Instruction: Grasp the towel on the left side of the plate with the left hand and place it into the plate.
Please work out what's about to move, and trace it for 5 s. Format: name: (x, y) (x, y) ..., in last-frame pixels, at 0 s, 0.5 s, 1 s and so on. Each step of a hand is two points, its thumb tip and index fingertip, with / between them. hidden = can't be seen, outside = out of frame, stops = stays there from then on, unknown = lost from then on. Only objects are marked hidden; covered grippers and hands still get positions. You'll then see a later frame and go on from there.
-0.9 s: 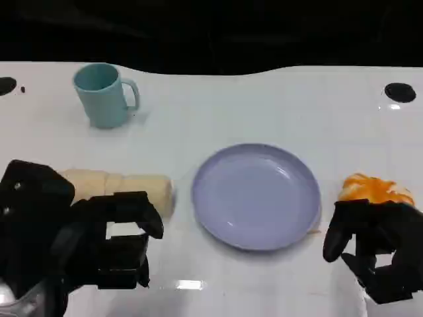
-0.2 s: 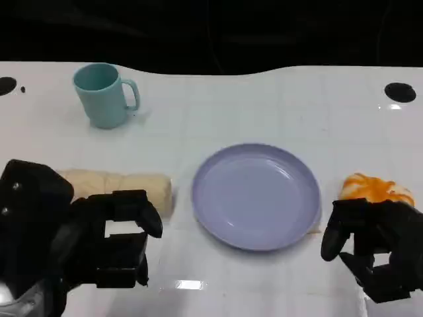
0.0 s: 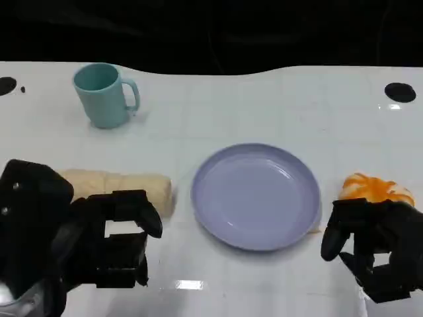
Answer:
rolled beige towel: (109, 193) (109, 193) (109, 193) (109, 193) (109, 193) (110, 198) (114, 202) (129, 177) (178, 160) (233, 163) (242, 176)
left black robot hand: (145, 234)/(159, 236) (147, 223)/(167, 220) (157, 246)/(163, 170) (147, 234)/(151, 163) (137, 222)/(140, 155) (129, 216)/(132, 167) (126, 215)/(135, 179) (137, 196)/(148, 155) (185, 185)/(195, 139) (239, 189)/(251, 141) (249, 199)/(263, 152)
right black robot hand: (340, 253)/(327, 259) (339, 252)/(326, 258) (334, 250)/(320, 256) (333, 252)/(319, 257) (332, 253)/(319, 258) (332, 255)/(319, 260) (333, 256)/(320, 261) (334, 256)/(321, 262) (333, 257)/(319, 262) (331, 257)/(318, 263) (329, 257)/(316, 263)

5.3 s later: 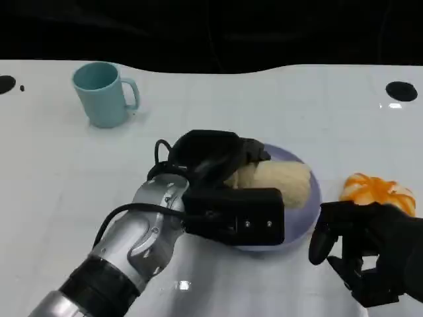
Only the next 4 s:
rolled beige towel: (247, 184) (236, 190) (232, 206) (231, 211) stops
left black robot hand: (254, 205)/(270, 158) (235, 213)/(256, 164) (238, 227)/(257, 158) (242, 220)/(257, 136) (226, 211)/(242, 156) (204, 204)/(224, 188) (163, 223)/(185, 227) (149, 241)/(167, 246) (143, 242)/(161, 246)

